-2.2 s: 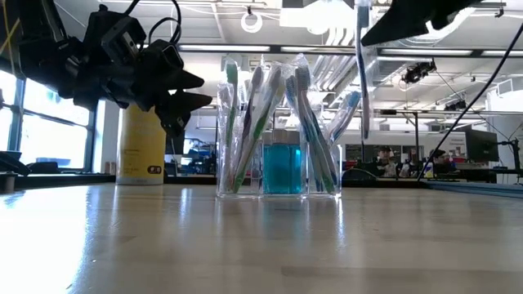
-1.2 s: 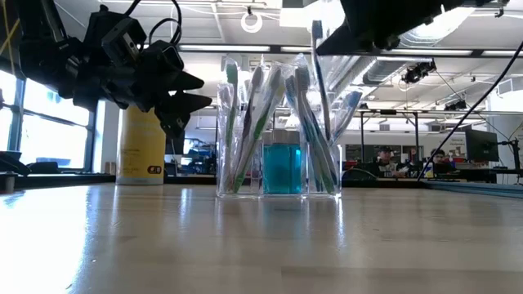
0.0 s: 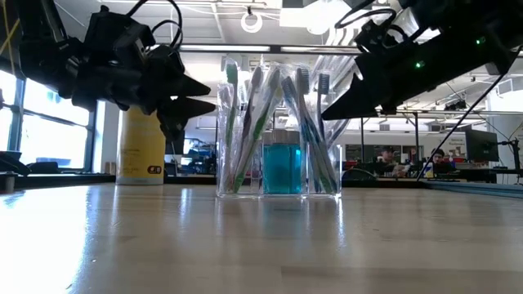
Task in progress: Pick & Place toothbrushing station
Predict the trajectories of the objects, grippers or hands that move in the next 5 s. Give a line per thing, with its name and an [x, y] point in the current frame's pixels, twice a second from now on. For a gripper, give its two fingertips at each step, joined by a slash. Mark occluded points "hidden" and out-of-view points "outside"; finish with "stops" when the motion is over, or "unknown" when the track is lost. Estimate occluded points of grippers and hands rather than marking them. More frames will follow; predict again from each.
robot's left gripper: [213, 106]/[207, 91] [216, 112]/[213, 98] [244, 75]/[242, 61] [279, 5]/outside [318, 79]/[324, 73] [322, 144]/[330, 140] [311, 166]/[319, 165] [314, 171]/[322, 169] [311, 171]/[320, 170] [292, 174]/[299, 175] [293, 164]/[301, 164]
robot's right gripper: [323, 119]/[323, 119] [325, 109]/[327, 109] [370, 33]/[373, 35] outside/[433, 2] outside/[438, 4] [445, 4]/[438, 14] [446, 4]/[438, 15] [446, 5]/[438, 16] [447, 6]/[438, 17] [446, 15]/[438, 24] [446, 15]/[438, 24]

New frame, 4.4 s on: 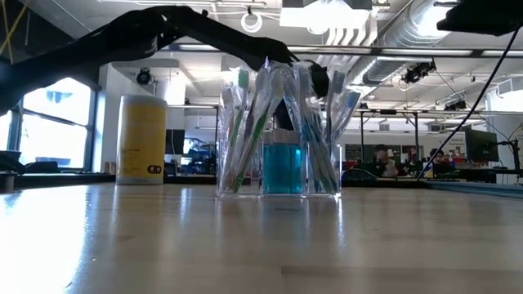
robot's left gripper: [293, 172]/[300, 173] [291, 174]/[298, 175] [285, 73]/[292, 68] outside outside outside outside outside outside outside outside
robot's right gripper: [446, 15]/[438, 24] [446, 15]/[438, 24] outside outside/[358, 2] [322, 94]/[327, 100] [333, 149]/[330, 148] [320, 167]/[314, 162] [327, 199]/[317, 193] [335, 204]/[329, 199] [331, 203]/[321, 197] [336, 202]/[334, 201]

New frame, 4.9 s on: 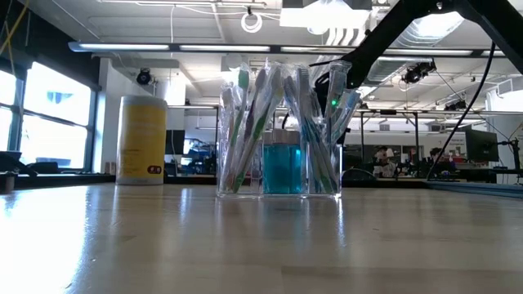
wrapped blue toothbrush: hidden [335, 178] [350, 115] [365, 52] hidden hidden hidden hidden hidden hidden hidden
robot's right gripper: [335, 203]/[330, 200] [345, 186]/[345, 186] [361, 126]/[361, 125] [385, 64]/[385, 64] outside outside outside outside outside outside outside

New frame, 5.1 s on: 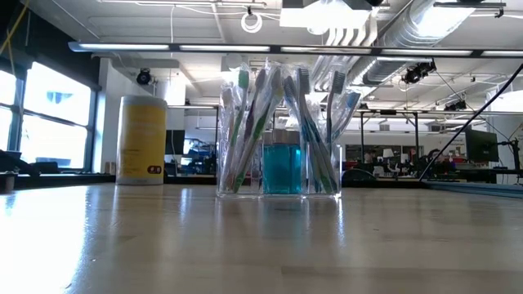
wrapped blue toothbrush: hidden hidden hidden hidden [161, 2] [185, 23] [214, 48] [243, 73] [252, 71] [249, 91] [242, 103]
clear acrylic toothbrush organizer: [279, 170] [279, 170] [279, 170] [279, 170] [279, 170] [279, 170] [279, 170] [279, 170] [279, 170] [274, 170] [268, 170]
robot's left gripper: outside outside outside outside outside outside [243, 31]/[242, 30] [262, 69]/[262, 68] [262, 60]/[261, 60] [263, 93]/[262, 92] [254, 105]/[251, 103]

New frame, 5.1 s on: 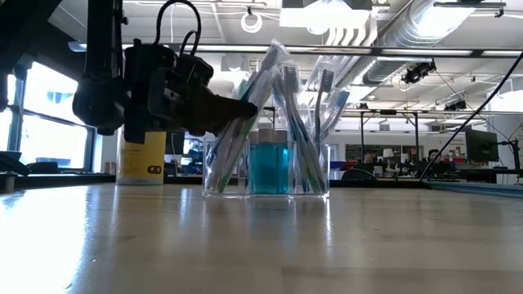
robot's left gripper: [254, 110]/[251, 108] [254, 110]/[251, 106] [253, 113]/[249, 109] [256, 118]/[245, 107] [233, 105]/[222, 94] [192, 88]/[184, 76] [159, 65]/[159, 64] [152, 66]/[152, 66] [139, 66]/[139, 66] [131, 71]/[131, 71] [126, 91]/[126, 91]
robot's right gripper: outside outside outside outside outside outside [451, 11]/[437, 32] [430, 66]/[419, 70] [419, 53]/[419, 53] [420, 68]/[420, 68] [419, 80]/[419, 81]

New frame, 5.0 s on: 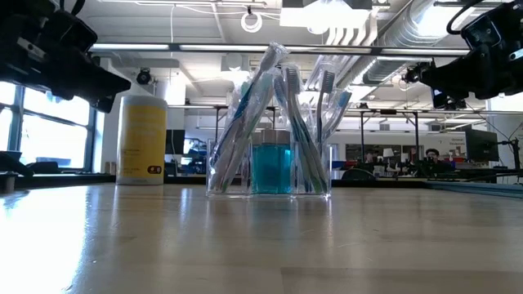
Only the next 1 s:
robot's left gripper: [126, 91]/[126, 91] [120, 112]/[120, 112] [120, 112]/[120, 112]

